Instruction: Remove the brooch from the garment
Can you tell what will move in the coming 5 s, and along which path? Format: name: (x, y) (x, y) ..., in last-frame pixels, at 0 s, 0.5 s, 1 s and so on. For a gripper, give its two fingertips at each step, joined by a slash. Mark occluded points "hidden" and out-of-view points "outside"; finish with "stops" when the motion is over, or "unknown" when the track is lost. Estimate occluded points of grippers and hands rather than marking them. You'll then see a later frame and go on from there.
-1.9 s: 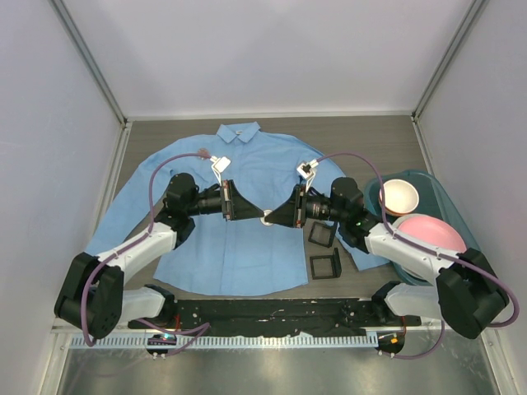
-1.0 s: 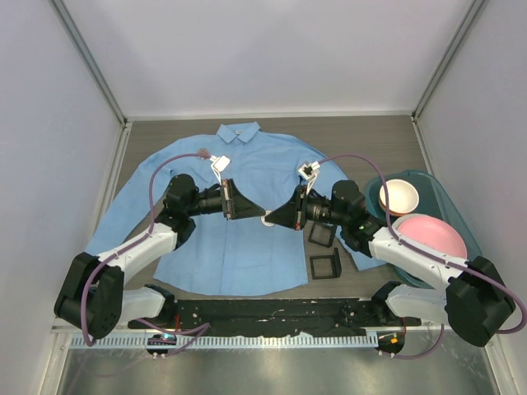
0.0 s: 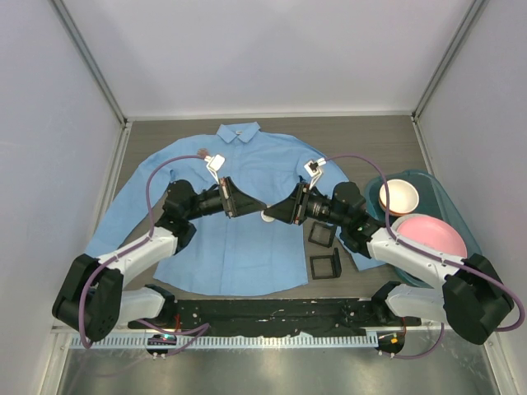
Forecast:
round white-backed brooch: (268, 215) (273, 226) (268, 218) (268, 211) (273, 210) (301, 209) hidden hidden hidden hidden hidden
left gripper: (267, 206)/(266, 209) (271, 217)/(270, 220) (266, 210)/(265, 212) (266, 203)/(265, 206) (257, 201)/(256, 205) (241, 204)/(239, 206) (238, 215)/(236, 217) stops
right gripper: (263, 211)/(265, 214) (272, 207)/(275, 210) (272, 215)/(273, 217) (270, 212)/(272, 215) (276, 211)/(277, 214) (301, 209)/(303, 212) (311, 233)/(314, 235) (313, 234)/(317, 236) stops

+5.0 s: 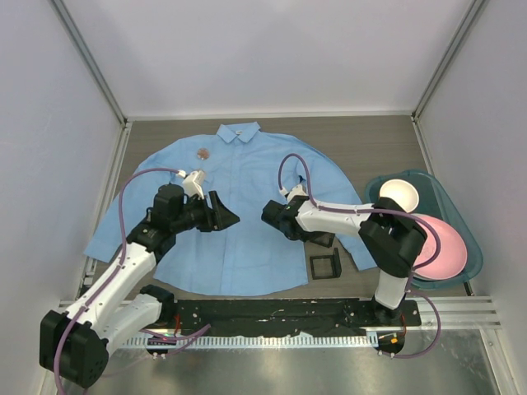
left gripper: (240, 218)/(239, 221) (240, 219)/(239, 221) (241, 219)/(239, 221) (241, 219)/(240, 221) (233, 207)/(232, 209) (214, 172)/(212, 175) (194, 153)/(191, 160) (201, 145)/(197, 151) (206, 151)/(203, 155) stops
right gripper: (316, 235)/(319, 236) (316, 235)/(320, 236) (314, 235)/(319, 237) (308, 235)/(315, 239) (285, 228)/(288, 233) (265, 200)/(271, 207) (227, 164)/(234, 172) (208, 147)/(216, 154) (210, 145)/(218, 152) (207, 151)/(214, 156) (207, 151)/(213, 156)

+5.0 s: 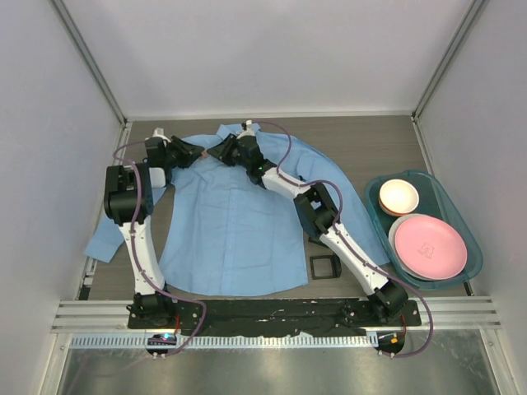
left gripper: (205, 148)/(202, 153) (209, 146)/(202, 152) (217, 150)/(205, 153) (216, 154)/(202, 155) (215, 152)/(202, 153) (210, 154)/(201, 154) (207, 156)/(202, 156) (211, 161)/(207, 164) (211, 160)/(208, 162) (212, 160)/(205, 167) (212, 157)/(204, 166)
right gripper: (207, 151)/(213, 156) (213, 149)/(220, 155) (228, 148)/(234, 154) (233, 147)/(240, 153) (232, 148)/(238, 153) (231, 149)/(237, 154) (226, 152)/(233, 157) (223, 154)/(230, 158) (212, 147)/(219, 152) (212, 156)/(218, 161) (212, 158)/(217, 162)

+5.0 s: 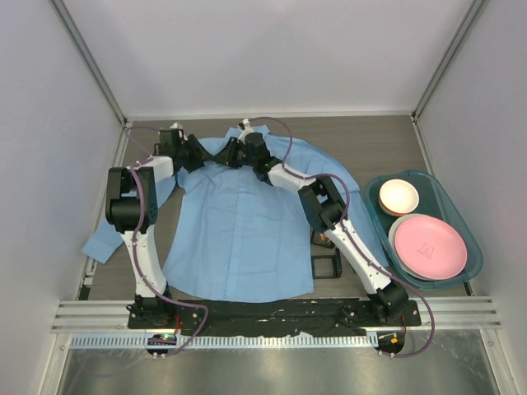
left gripper: (212, 157)/(204, 166) (209, 154)/(200, 163) (207, 151)/(199, 160) (204, 152)/(198, 158) (203, 153)/(199, 156) (204, 154)/(201, 157) stops

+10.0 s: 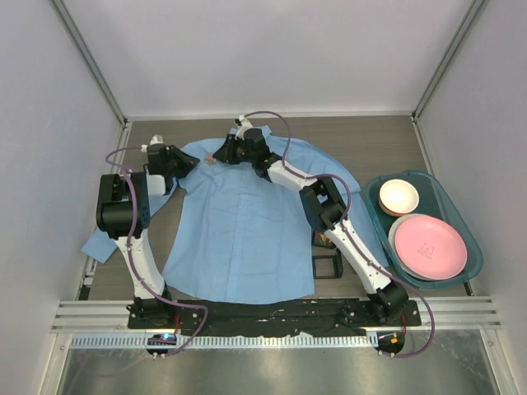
small copper-pink brooch: (209, 158) (207, 158) (211, 152) (218, 142) (239, 140) hidden hidden hidden hidden hidden (273, 189)
left gripper: (200, 160)/(198, 163) (200, 160)/(198, 163) (201, 159)/(197, 163) (201, 157)/(197, 164) (211, 155)/(205, 162) (243, 166)/(237, 173) (271, 181)/(264, 187) (284, 187)/(276, 193) (285, 190)/(278, 196) (286, 191)/(282, 195) (274, 184)/(271, 187)
right gripper: (212, 156)/(216, 159) (210, 155)/(213, 158) (213, 149)/(215, 151) (221, 139)/(223, 142) (241, 138)/(244, 140) (266, 181)/(269, 183) (277, 217)/(279, 220) (277, 209)/(279, 212) (278, 203)/(280, 205) (278, 200)/(281, 202) (280, 206)/(286, 211)

